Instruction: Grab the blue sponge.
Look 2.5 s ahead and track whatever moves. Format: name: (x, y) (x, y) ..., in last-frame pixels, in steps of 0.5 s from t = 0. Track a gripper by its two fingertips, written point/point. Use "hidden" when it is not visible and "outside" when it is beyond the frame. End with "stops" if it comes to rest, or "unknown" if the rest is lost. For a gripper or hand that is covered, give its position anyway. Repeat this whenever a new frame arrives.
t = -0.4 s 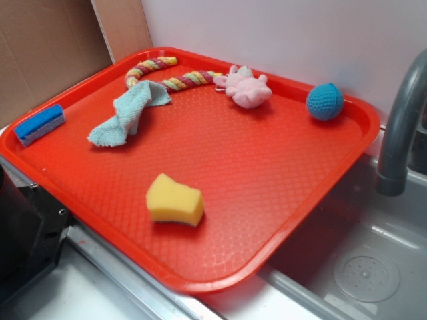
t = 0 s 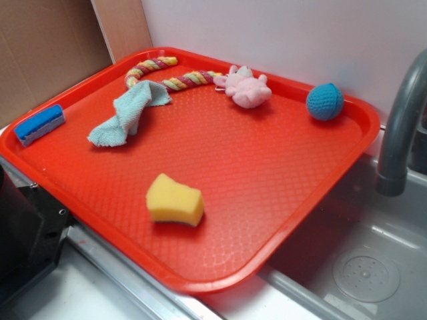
blue sponge: (39, 125) (39, 125) (39, 125) (39, 125) (40, 126) (41, 139)
robot's right gripper: outside/(32, 9) (43, 53)/(73, 65) (12, 92)/(36, 108) (33, 109)/(54, 125) (47, 131)/(65, 146) (43, 153)/(58, 164)

